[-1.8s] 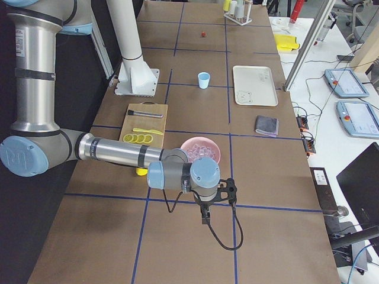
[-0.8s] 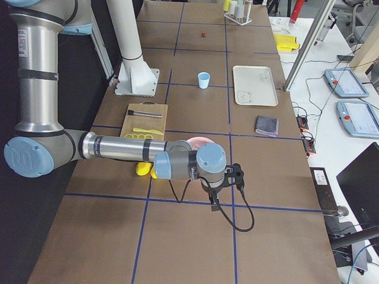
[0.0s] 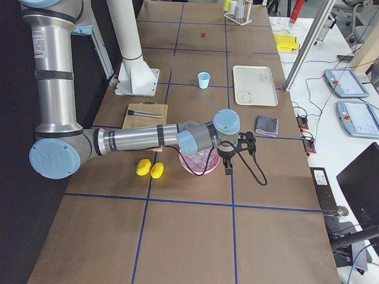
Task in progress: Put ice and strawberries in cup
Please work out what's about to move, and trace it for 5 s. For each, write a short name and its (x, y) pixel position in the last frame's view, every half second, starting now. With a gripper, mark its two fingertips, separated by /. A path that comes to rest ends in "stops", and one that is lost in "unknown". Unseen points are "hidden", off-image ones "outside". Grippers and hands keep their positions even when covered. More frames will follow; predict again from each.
clear ice cube: (206, 167) (206, 167) (206, 167) (206, 167) (206, 167) (206, 167) (206, 167) (206, 167) (206, 166) (206, 161) (203, 146)
robot's right gripper: (225, 152)/(228, 171) (220, 144)/(223, 160) (209, 148)/(211, 161) (206, 153)/(207, 164) (206, 155)/(207, 165) (205, 158)/(207, 168) (204, 160)/(205, 169) (204, 160)/(205, 167) (204, 160)/(205, 165) (203, 159)/(204, 163) (202, 142)/(203, 146)

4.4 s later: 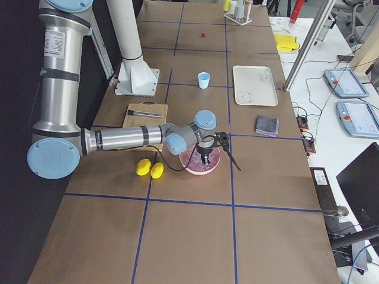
clear ice cube: (206, 164) (204, 148) (204, 128) (207, 103) (209, 79) (209, 70) (208, 71) (206, 73) hidden hidden hidden
robot's right gripper: (204, 160)/(204, 164) (203, 146)/(203, 150) (204, 121)/(204, 125) (213, 90)/(214, 93) (210, 71)/(211, 74) (207, 65)/(208, 68) (206, 68)/(207, 70) (205, 71)/(205, 73) (205, 71)/(205, 74) (205, 70)/(205, 74) (207, 65)/(208, 72)

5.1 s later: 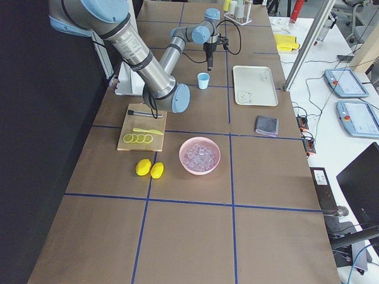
robot's right gripper: (208, 62)/(209, 71) (213, 55)/(214, 64) (212, 74)/(215, 85) (210, 105)/(217, 118) (203, 134)/(210, 149) (201, 145)/(208, 159) (199, 145)/(205, 159) (195, 147)/(201, 161) (193, 150)/(199, 164) (193, 153)/(198, 165) (193, 154)/(198, 164)

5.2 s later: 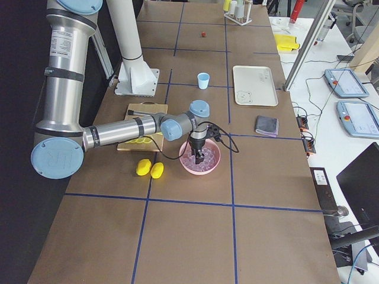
clear ice cube: (200, 163) (200, 162) (199, 161) (198, 155) (196, 148) (198, 139) (204, 119) (204, 95) (205, 70) (205, 62) (206, 64)
robot's left gripper: outside outside outside outside outside outside outside outside outside/(204, 1) stops
robot's right gripper: (193, 155)/(197, 163) (194, 155)/(198, 162) (194, 155)/(197, 162) (195, 157)/(196, 160) (192, 154)/(194, 157) (194, 136)/(195, 140) (206, 113)/(207, 116) (209, 82)/(210, 85) (205, 64)/(205, 67) (204, 59)/(204, 62) (205, 63)/(205, 65)

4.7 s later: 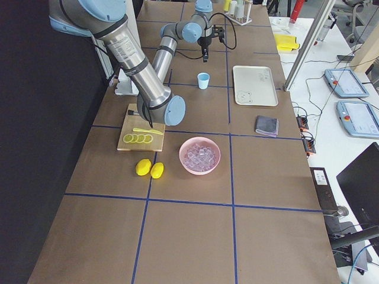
clear ice cube: (205, 62) (206, 66) (207, 71) hidden hidden hidden hidden hidden hidden hidden hidden
robot's left gripper: outside/(205, 4) outside/(205, 4) outside/(204, 5) (205, 0)/(204, 5) (205, 0)/(204, 5) (205, 0)/(204, 5) (205, 0)/(204, 5) (205, 0)/(204, 5) outside/(205, 5) (205, 4)/(205, 9) (205, 6)/(204, 12)
robot's right gripper: (205, 59)/(205, 62) (205, 65)/(205, 67) (207, 70)/(207, 72) (206, 72)/(207, 74) (205, 72)/(205, 74) (205, 72)/(205, 75) (204, 68)/(206, 76) (208, 59)/(209, 69) (213, 72)/(217, 83) (215, 99)/(222, 111) (214, 123)/(222, 135)

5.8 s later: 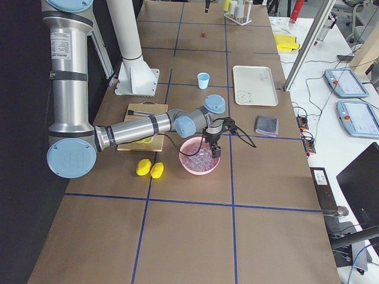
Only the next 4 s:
clear ice cube: (207, 157) (207, 157) (207, 157) (207, 157) (206, 151) (204, 142) (203, 133) (203, 113) (204, 86)
robot's right gripper: (207, 143)/(214, 157) (201, 144)/(208, 158) (199, 146)/(205, 159) (199, 147)/(204, 159) (200, 150)/(203, 157) (200, 150)/(202, 153) (197, 134)/(199, 138) (203, 111)/(205, 115) (202, 81)/(203, 84)

